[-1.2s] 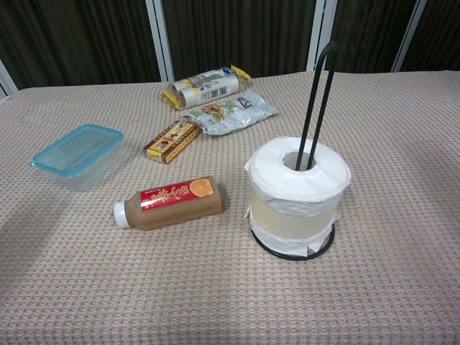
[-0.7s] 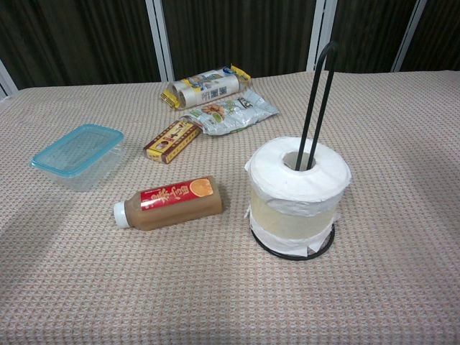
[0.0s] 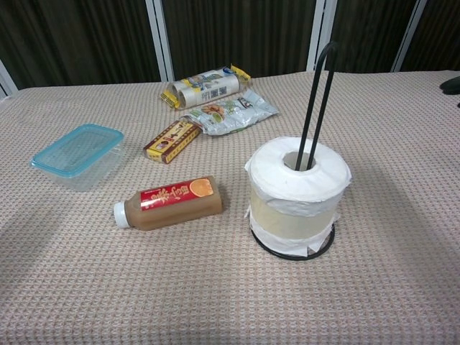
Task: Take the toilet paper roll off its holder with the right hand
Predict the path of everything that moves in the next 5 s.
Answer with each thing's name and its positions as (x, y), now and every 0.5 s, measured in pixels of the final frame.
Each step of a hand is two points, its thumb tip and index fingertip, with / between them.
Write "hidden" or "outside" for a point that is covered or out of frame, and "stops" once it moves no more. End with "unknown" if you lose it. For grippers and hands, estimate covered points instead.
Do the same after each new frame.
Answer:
white toilet paper roll: (296, 195) (296, 195) (295, 195) (290, 190) (289, 157) (302, 70) hidden hidden hidden (451, 182) (451, 191)
black wire roll holder: (301, 171) (301, 171) (301, 171) (295, 166) (288, 156) (285, 142) (283, 136) stops
five-fingered robot hand: (459, 165)/(441, 87) (384, 197)/(353, 121) (331, 207)/(311, 133) (301, 202)/(295, 134) (291, 163)/(299, 101) (293, 116)/(308, 54) outside outside outside outside outside

